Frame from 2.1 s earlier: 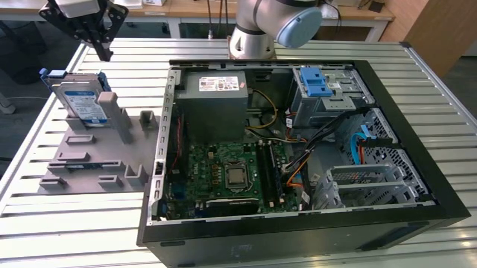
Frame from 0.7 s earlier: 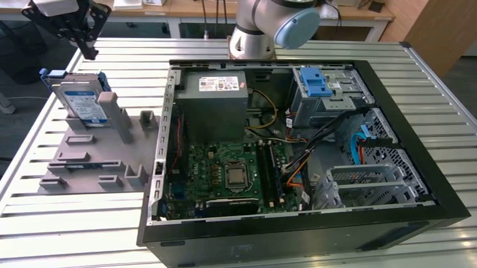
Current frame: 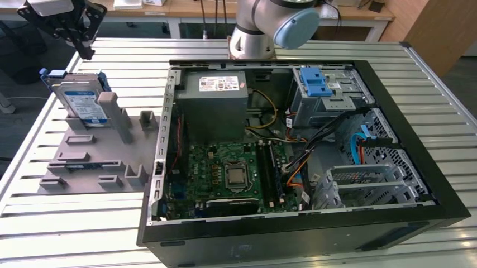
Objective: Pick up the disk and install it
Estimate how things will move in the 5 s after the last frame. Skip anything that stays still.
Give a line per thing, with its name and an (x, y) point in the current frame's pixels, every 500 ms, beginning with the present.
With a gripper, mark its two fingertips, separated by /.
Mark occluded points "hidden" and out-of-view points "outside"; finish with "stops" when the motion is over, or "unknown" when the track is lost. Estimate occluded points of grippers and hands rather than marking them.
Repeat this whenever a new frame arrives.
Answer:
gripper: (92, 60)/(91, 60) (90, 60)/(89, 60) (85, 60)/(85, 60) (79, 61)/(79, 61) (75, 61)/(75, 61) (73, 61)/(73, 61) (71, 62)/(71, 62) (68, 62)/(68, 62) (65, 63)/(65, 63) (64, 65)/(64, 65) (60, 66)/(60, 66)

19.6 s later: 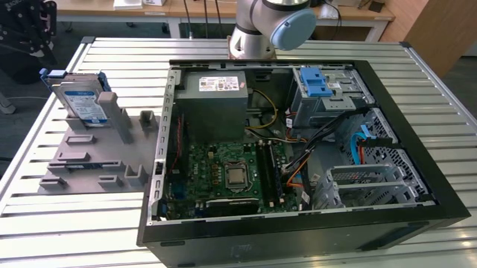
gripper: (54, 68)/(54, 68) (54, 68)/(54, 68) (54, 68)/(54, 69) (54, 68)/(54, 69) (55, 69)/(55, 69) (58, 67)/(52, 74) (61, 66)/(51, 79) (63, 68)/(51, 84) (64, 72)/(53, 88) (65, 73)/(55, 89) (67, 76)/(56, 92)

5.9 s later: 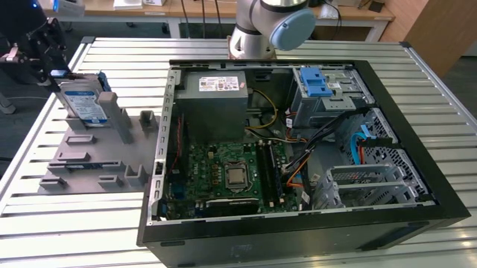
gripper: (68, 78)/(58, 95) (69, 81)/(60, 97) (71, 81)/(61, 98) (72, 82)/(62, 98) (73, 84)/(64, 100) (72, 86)/(65, 99) stops

